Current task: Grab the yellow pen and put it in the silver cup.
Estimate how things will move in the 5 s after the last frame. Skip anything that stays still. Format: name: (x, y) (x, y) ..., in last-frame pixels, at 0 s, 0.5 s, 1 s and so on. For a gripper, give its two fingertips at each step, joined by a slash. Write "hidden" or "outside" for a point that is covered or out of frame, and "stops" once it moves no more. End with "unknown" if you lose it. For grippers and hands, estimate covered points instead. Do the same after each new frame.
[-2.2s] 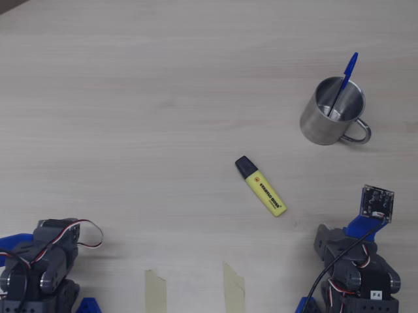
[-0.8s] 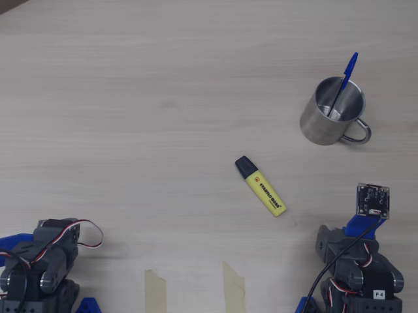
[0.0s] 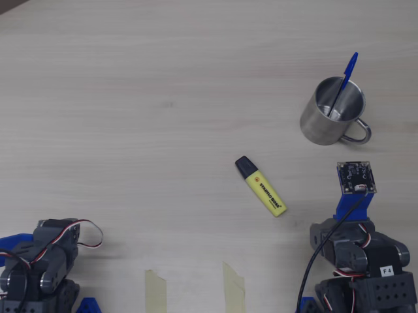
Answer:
gripper: (315, 221)/(325, 211) (314, 216)/(323, 201) (308, 204)/(312, 187) (291, 191)/(292, 174) (279, 189)/(278, 172) (256, 191)/(253, 174) (257, 198)/(254, 182) (257, 194)/(255, 179) (260, 193)/(259, 177) (268, 197)/(267, 182) (268, 197)/(267, 182)

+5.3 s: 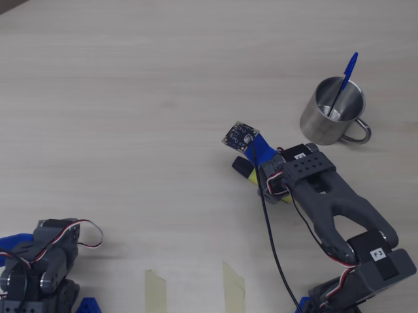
yellow highlighter with black cap: (263, 181) (263, 181) (263, 181) (263, 172) (264, 156) (269, 138) (277, 125) (284, 112) (301, 109) (326, 114) (345, 119)
gripper: (268, 195)/(268, 184) (268, 195)/(268, 184) (269, 194)/(268, 183) (267, 180)/(267, 169) (267, 165)/(268, 153) (273, 145)/(274, 133) (274, 119)/(278, 108) (287, 109)/(294, 99) (295, 116)/(303, 108) (323, 120)/(333, 113) (336, 122)/(348, 118)

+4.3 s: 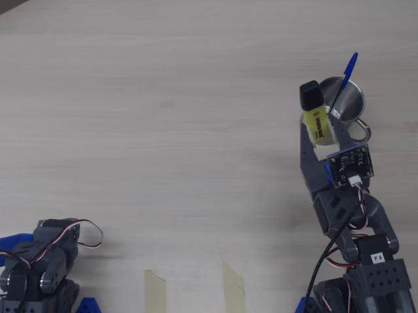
yellow highlighter with black cap: (316, 112) (341, 116) (349, 124) (359, 127) (368, 127) (364, 124) (360, 117) (360, 100) (360, 91) (360, 84) (357, 81)
gripper: (311, 117)/(320, 109) (333, 120)/(345, 115) (336, 125)/(347, 121) (345, 128)/(357, 124) (354, 128)/(365, 125) (349, 126)/(361, 123) (347, 119)/(357, 115) (348, 104)/(359, 100) (352, 88)/(363, 84) (347, 89)/(358, 84) (345, 86)/(355, 81)

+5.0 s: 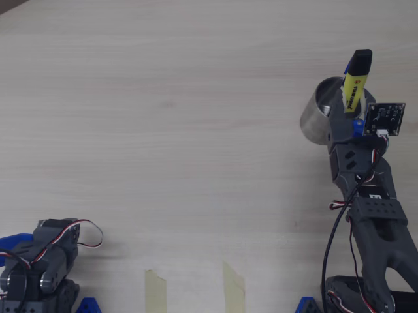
yellow highlighter with black cap: (357, 81) (353, 79) (350, 81) (346, 86) (344, 88) (344, 89) (344, 89) (340, 95) (333, 106) stops
gripper: (345, 86)/(355, 81) (342, 85)/(352, 79) (339, 87)/(349, 82) (336, 92)/(345, 87) (333, 97)/(343, 92) (333, 97)/(343, 92) (333, 97)/(343, 92) (333, 97)/(343, 91) (333, 96)/(350, 87) (333, 96)/(351, 86) (341, 84)/(360, 74)

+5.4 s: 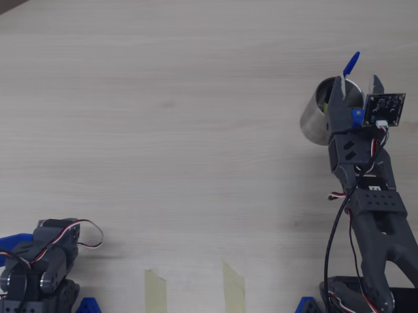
gripper: (342, 72)/(363, 62) (343, 81)/(355, 76) (348, 99)/(352, 97) (345, 122)/(345, 122) (340, 137)/(341, 136) (327, 166)/(327, 166) (319, 194)/(319, 193) (315, 217)/(316, 217) (315, 227)/(315, 227) stops

